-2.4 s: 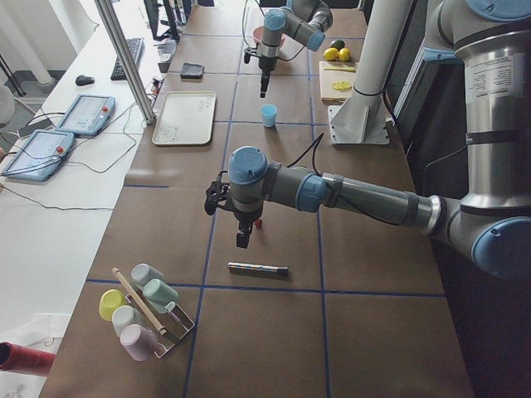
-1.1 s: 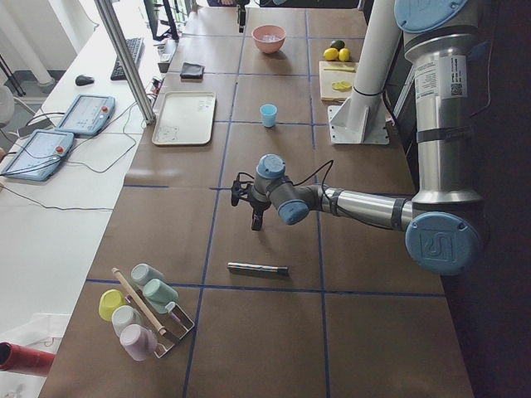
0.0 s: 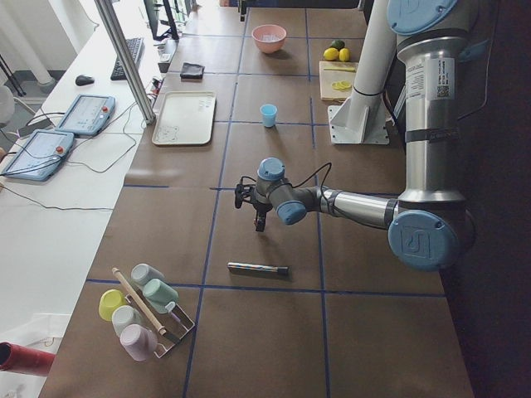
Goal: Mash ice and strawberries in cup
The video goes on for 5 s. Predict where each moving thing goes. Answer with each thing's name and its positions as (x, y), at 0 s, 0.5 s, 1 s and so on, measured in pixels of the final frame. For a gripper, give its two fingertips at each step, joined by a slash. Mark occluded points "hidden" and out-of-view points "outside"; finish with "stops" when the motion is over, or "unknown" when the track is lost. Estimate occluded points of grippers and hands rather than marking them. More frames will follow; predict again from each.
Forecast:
red strawberry: (258, 223) (257, 212) (256, 201) (256, 190) (255, 141) (260, 121) (265, 104) hidden hidden hidden hidden
robot's left gripper: (259, 230)/(260, 211) (259, 229)/(260, 213) (259, 225)/(260, 218) (258, 196)/(258, 189) (261, 130)/(261, 124) (270, 103)/(270, 97) (266, 108)/(266, 102) (266, 108)/(266, 102) (266, 110)/(266, 96) (263, 109)/(264, 93) (247, 125)/(249, 107)
robot's right gripper: (245, 27)/(244, 19) (246, 26)/(244, 19) (246, 26)/(244, 18) (249, 22)/(247, 14) (254, 11)/(251, 5) (258, 11)/(255, 5) (258, 9)/(256, 5) stops

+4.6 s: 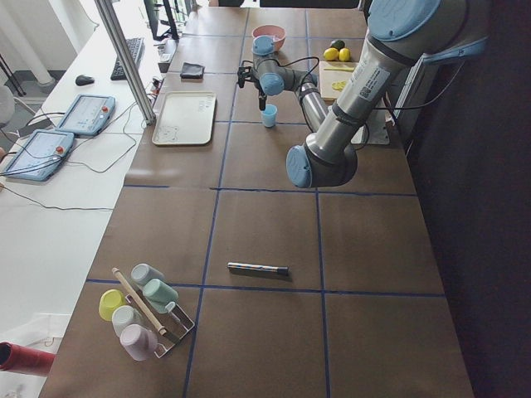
steel muddler with black tip: (258, 269) (258, 269) (258, 269) (258, 269) (258, 269) (258, 269) (258, 269) (258, 269) (258, 269) (249, 251) (236, 222)
robot's left gripper: (261, 110)/(262, 94) (244, 128)/(246, 111) (226, 175)/(233, 155) (227, 234)/(235, 212) (231, 268)/(238, 244) (236, 277)/(241, 253) (244, 279)/(248, 256) (247, 281)/(251, 258) (248, 277)/(251, 262) (246, 268)/(248, 261) (224, 220)/(227, 214)

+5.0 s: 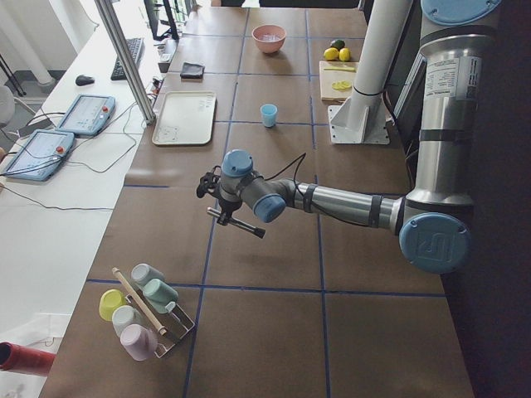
steel muddler with black tip: (236, 222) (240, 165) (245, 108) (254, 89) (259, 86) (262, 87) (265, 87) (266, 90) (267, 92) (268, 95) (269, 98)
robot's left gripper: (224, 220)/(227, 214) (214, 139)/(219, 134) (234, 97)/(239, 93) (249, 83)/(253, 78) (250, 84)/(255, 79) (250, 84)/(255, 81) (260, 81)/(265, 78) (261, 84)/(265, 81) (262, 85)/(266, 82) (261, 88)/(266, 85) (263, 92)/(268, 88)

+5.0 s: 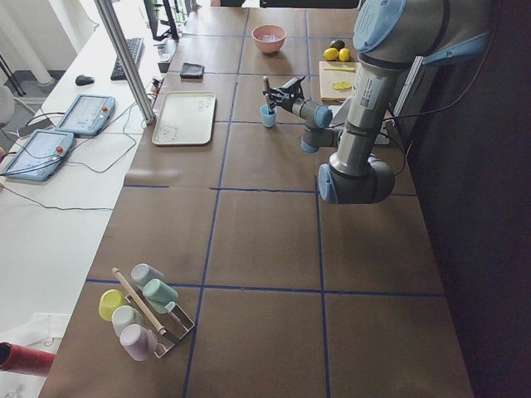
steel muddler with black tip: (269, 98) (270, 94) (267, 89) (258, 83) (250, 97) (246, 145) (242, 193) (246, 228) (255, 255) (255, 262) (255, 266)
robot's left gripper: (263, 92)/(268, 88) (264, 92)/(269, 89) (265, 77)/(269, 74) (257, 58)/(262, 54) (233, 91)/(237, 85) (219, 136)/(221, 129) (231, 190)/(230, 183) (241, 235)/(242, 228) (246, 261)/(247, 254) (246, 268)/(247, 260) (245, 271)/(247, 257)

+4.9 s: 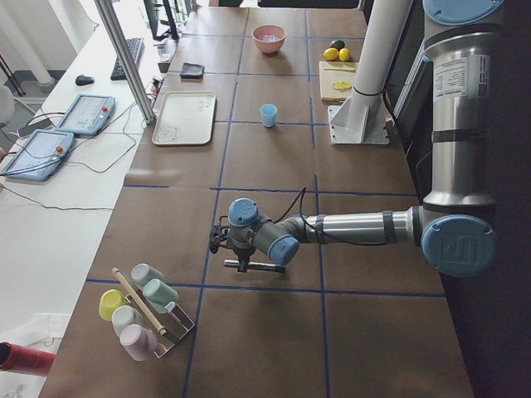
robot's left gripper: (245, 269)/(247, 259) (243, 273)/(247, 250) (240, 272)/(247, 248) (228, 287)/(239, 260) (233, 294)/(243, 264) (241, 300)/(250, 269) stops

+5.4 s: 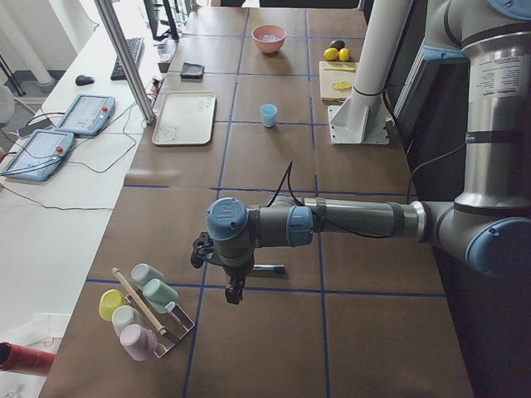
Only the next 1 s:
robot's left gripper: (240, 298)/(249, 267) (230, 292)/(239, 262) (229, 291)/(238, 261)

